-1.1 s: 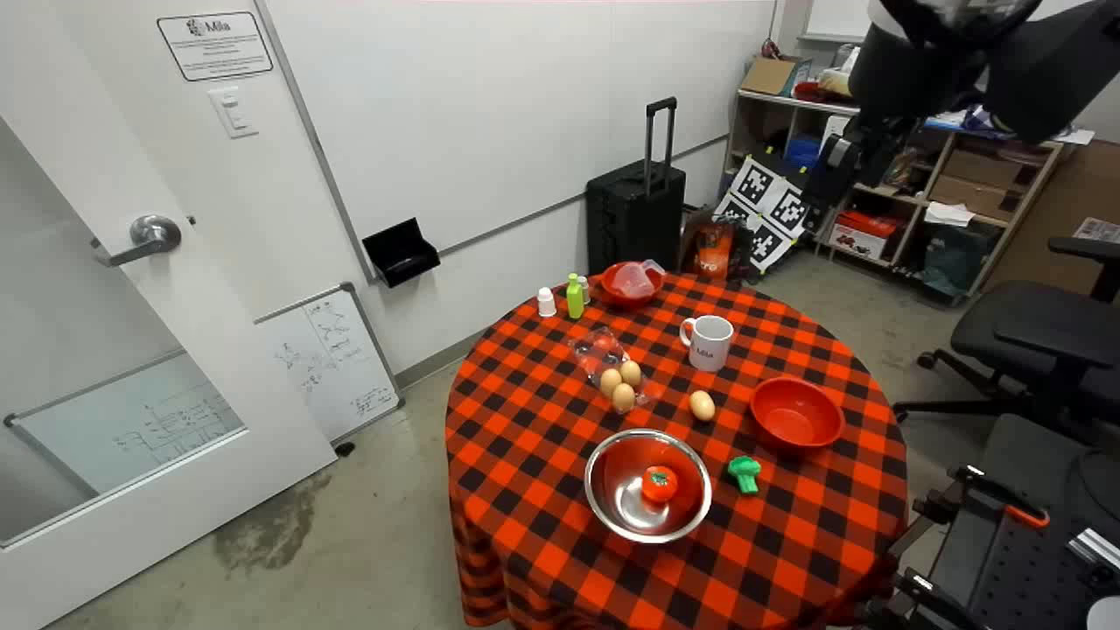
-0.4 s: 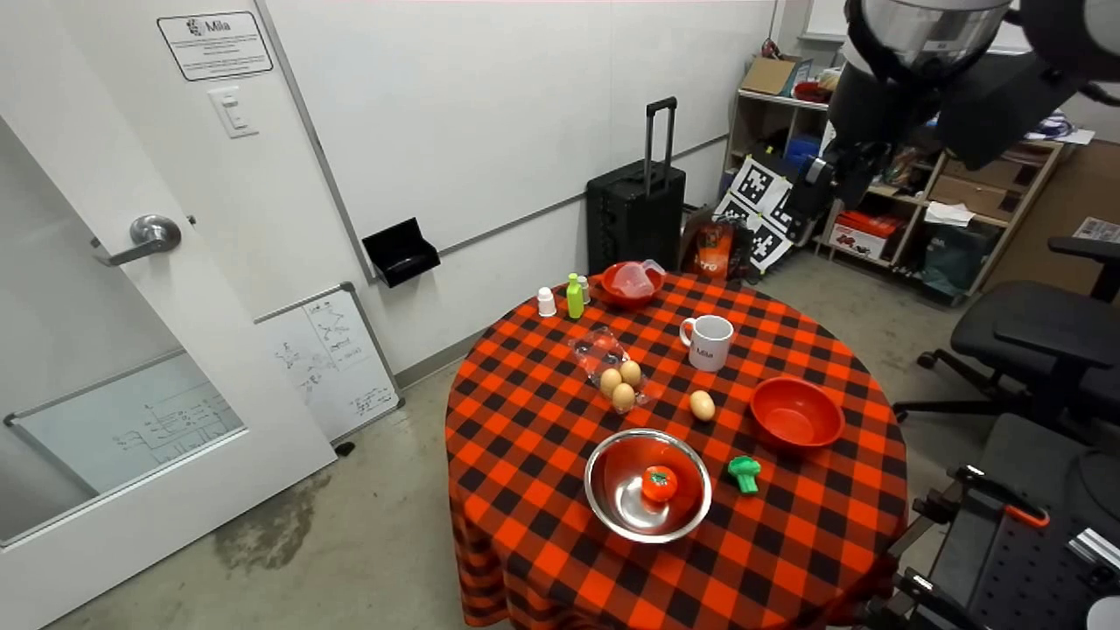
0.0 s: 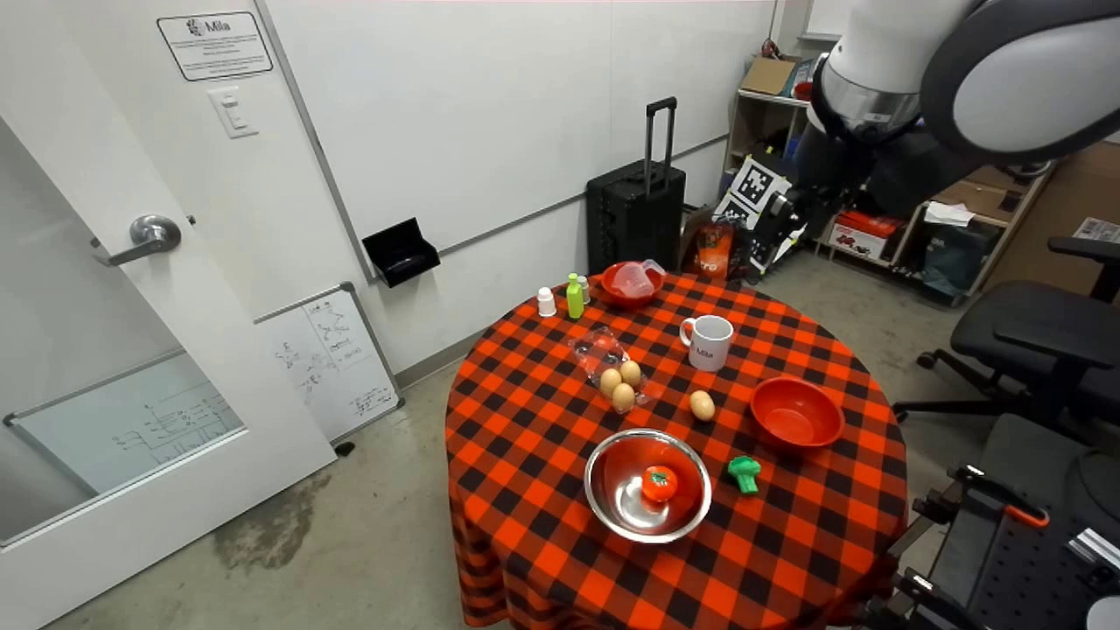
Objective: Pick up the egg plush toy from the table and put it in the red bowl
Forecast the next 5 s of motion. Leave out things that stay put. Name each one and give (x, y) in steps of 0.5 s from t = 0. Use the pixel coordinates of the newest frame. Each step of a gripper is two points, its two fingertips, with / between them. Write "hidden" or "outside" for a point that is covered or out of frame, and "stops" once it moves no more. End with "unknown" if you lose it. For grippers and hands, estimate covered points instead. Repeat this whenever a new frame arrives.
tan egg toy: (702, 406) (702, 406) (702, 406) (702, 406) (702, 406) (702, 406) (700, 406) (696, 406) (696, 402) (708, 390) (751, 400)
gripper: (808, 233)/(761, 259) (775, 298)/(732, 317) (744, 344)/(702, 357) (731, 371)/(688, 378) (727, 390)/(685, 392) (722, 399)/(681, 401) (718, 403)/(677, 406) (708, 411)/(682, 413) (703, 410)/(682, 412) (717, 389)/(695, 390) (777, 393)/(752, 393)

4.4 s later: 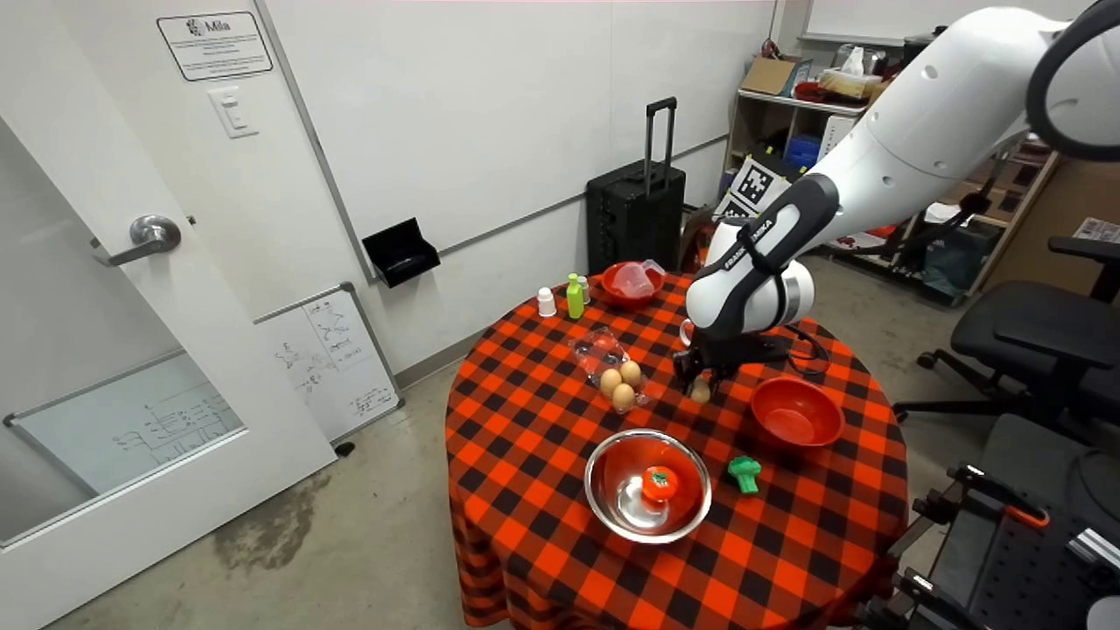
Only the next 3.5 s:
tan egg toy: (700, 389) (742, 398) (785, 408) (824, 417) (820, 418) stops
gripper: (709, 393)/(688, 395) (765, 388)/(740, 388) (817, 415)/(790, 413) (836, 425)/(810, 420) (824, 424)/(799, 420) (830, 418)/(782, 410) (825, 393)/(777, 383) (804, 370)/(756, 363)

